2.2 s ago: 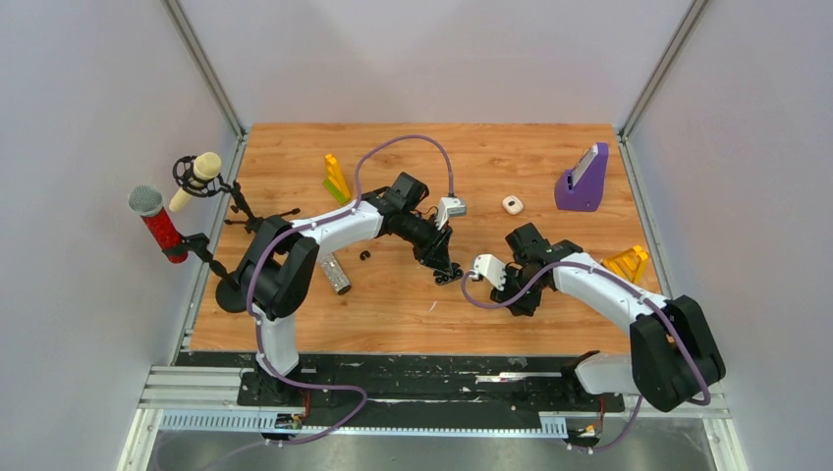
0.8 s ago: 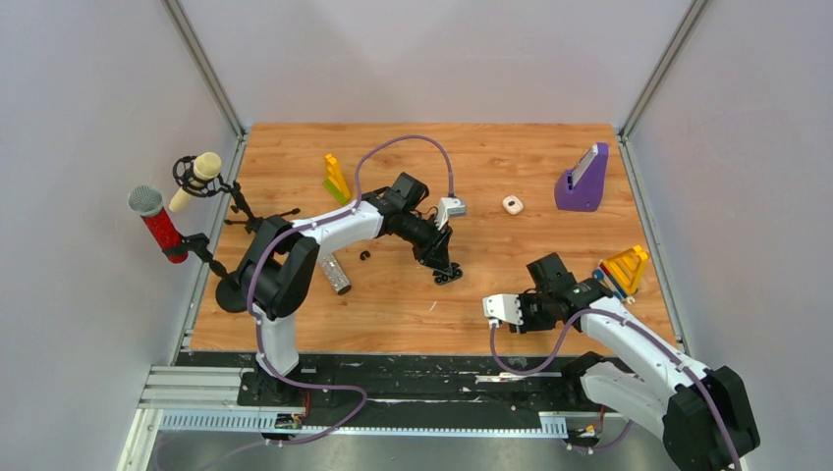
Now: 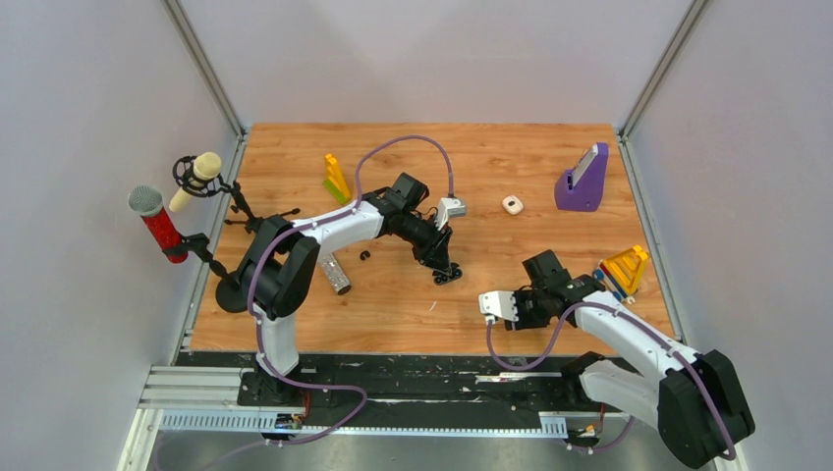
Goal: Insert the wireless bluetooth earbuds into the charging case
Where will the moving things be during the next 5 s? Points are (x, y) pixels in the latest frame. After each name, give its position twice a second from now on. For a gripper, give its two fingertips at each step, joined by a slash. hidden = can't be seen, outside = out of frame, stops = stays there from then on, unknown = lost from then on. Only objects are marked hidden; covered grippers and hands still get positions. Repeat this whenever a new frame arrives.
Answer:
robot's right gripper: (520, 321)/(518, 309) (521, 319)/(519, 307) (526, 325)/(524, 313) (523, 327)/(520, 314) (518, 318)/(516, 311) (515, 310)/(515, 307) (480, 281)/(479, 278) (465, 284)/(464, 281) stops

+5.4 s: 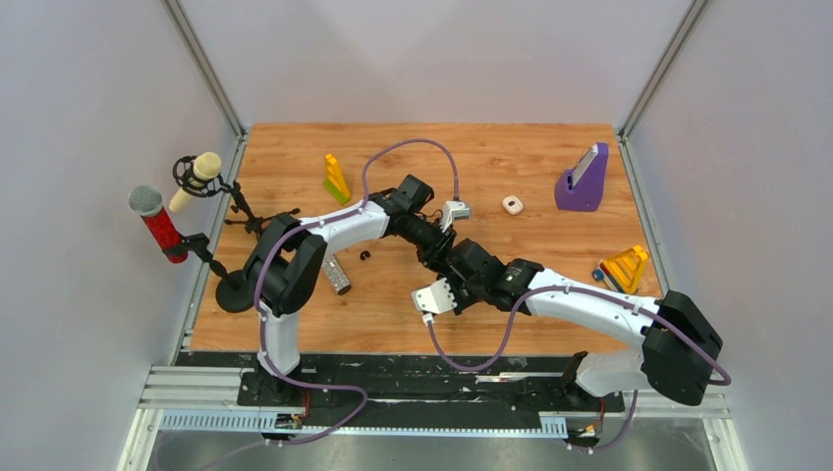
black charging case: hidden hidden hidden hidden hidden hidden (449, 277) (445, 259) (426, 237) (414, 227) (408, 223)
robot's left gripper: (454, 274)/(455, 277) (454, 274)/(455, 278) (454, 274)/(455, 278) (454, 274)/(455, 278) (453, 274)/(455, 277) (453, 274)/(455, 277) (452, 273)/(454, 277) (446, 253)/(449, 257) (427, 233)/(430, 237) (402, 210)/(405, 213) (405, 217)/(408, 220)
robot's right gripper: (459, 283)/(458, 280) (458, 283)/(457, 281) (458, 285)/(456, 282) (461, 288)/(457, 279) (458, 279)/(454, 268) (457, 271)/(453, 250) (454, 233)/(468, 187) (454, 233)/(473, 192) (451, 219)/(477, 186) (430, 222)/(452, 191) (422, 210)/(447, 194)

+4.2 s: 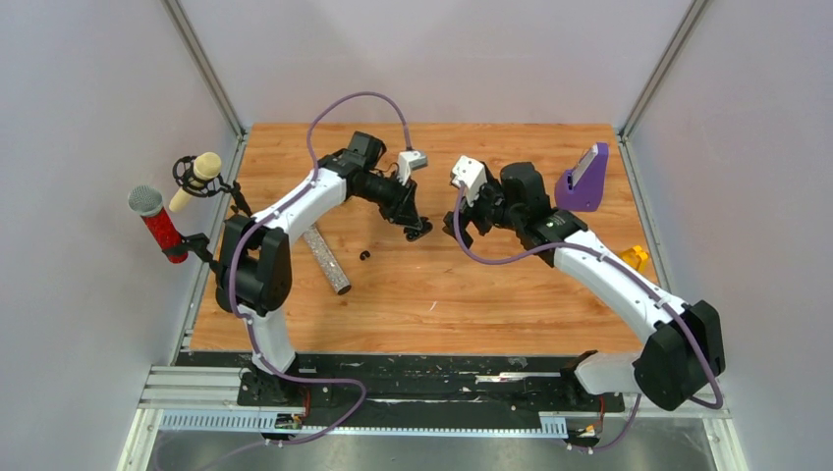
black charging case: (418, 229) (412, 225) (405, 221) (405, 223) (405, 225) (406, 224) (408, 222) (386, 214) (331, 198) (304, 190) (305, 190)
robot's left gripper: (418, 222)/(421, 226) (404, 212)/(407, 215) (407, 214)/(409, 217) (408, 216)/(410, 219) (407, 218)/(409, 221) (407, 216)/(410, 219) (409, 216)/(412, 219) (396, 210)/(398, 213) (320, 186)/(324, 187) (301, 184)/(305, 185) (302, 187)/(307, 188)
robot's right gripper: (443, 229)/(465, 196) (422, 215)/(445, 190) (419, 214)/(441, 199) (416, 220)/(437, 209) (414, 221)/(436, 212) (415, 218)/(438, 209) (418, 212)/(439, 198) (429, 220)/(446, 189) (390, 247)/(400, 216) (362, 233)/(376, 220) (365, 248)/(377, 239)

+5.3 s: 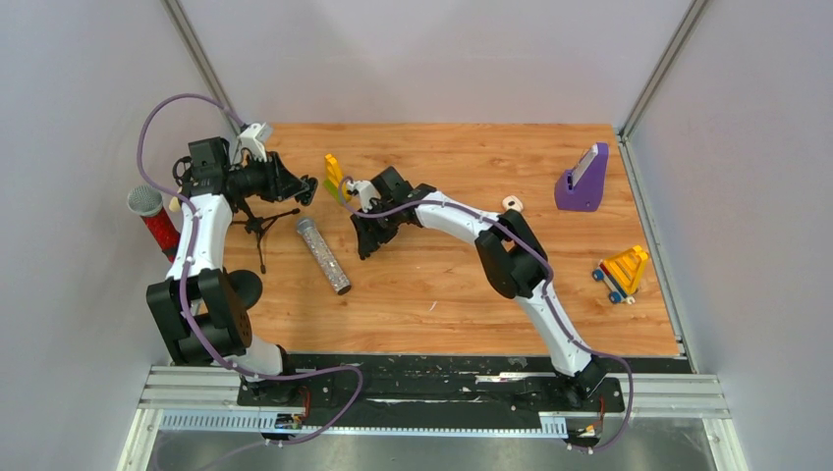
black charging case: (306, 190) (308, 190) (315, 190) (325, 191) stops
black earbud: (364, 255) (371, 254) (372, 254) (372, 254) (372, 254) (372, 254) (373, 254) (376, 250) (381, 244) stops
robot's left gripper: (303, 185)/(307, 186) (304, 184)/(309, 185) (329, 187)/(333, 188) stops
robot's right gripper: (362, 252)/(371, 245) (370, 250)/(371, 249) (408, 249)/(408, 248) (382, 230)/(389, 221) (374, 254)/(382, 244) (373, 253)/(378, 247) (374, 250)/(376, 247) (381, 243)/(384, 239) (384, 235)/(389, 229) (380, 221)/(384, 214) (389, 235)/(392, 231)

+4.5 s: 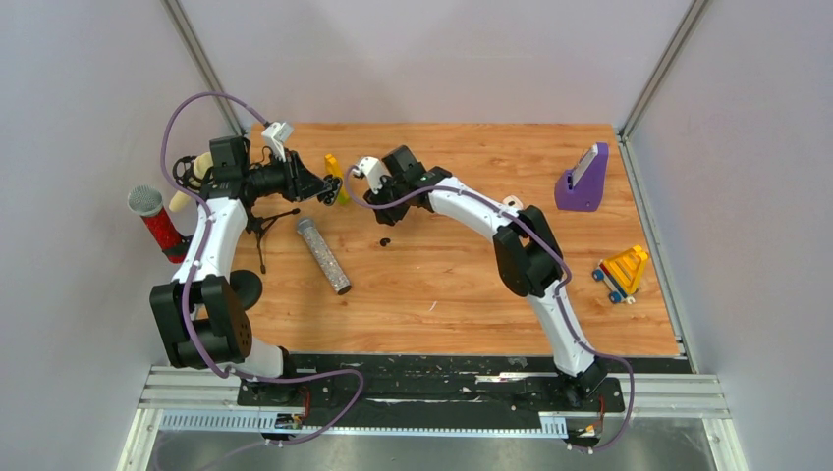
black earbud: (384, 242) (385, 247) (385, 253) (384, 260) (384, 263) hidden hidden hidden hidden hidden hidden
robot's right gripper: (380, 221)/(385, 215) (389, 236)/(392, 231) (392, 248)/(395, 244) (392, 253)/(395, 247) (411, 274)/(408, 251) (392, 280)/(387, 264) (388, 276)/(384, 262) (385, 269)/(383, 260) (384, 264)/(383, 260) stops

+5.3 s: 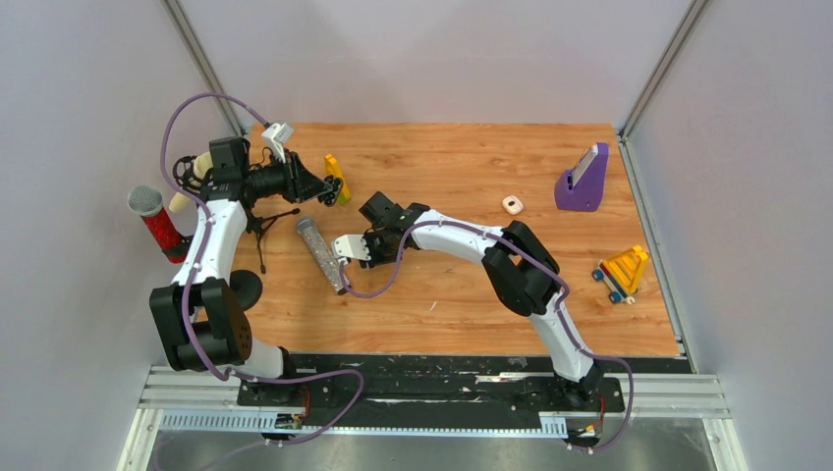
robot's right gripper: (381, 261)/(379, 255) (383, 260)/(381, 254) (386, 261)/(383, 253) (383, 255)/(380, 246) (370, 238)/(369, 226) (365, 240)/(365, 229) (375, 246)/(374, 236) (376, 242)/(376, 232) (376, 248)/(375, 239) (373, 252)/(372, 243) (374, 256)/(372, 246)

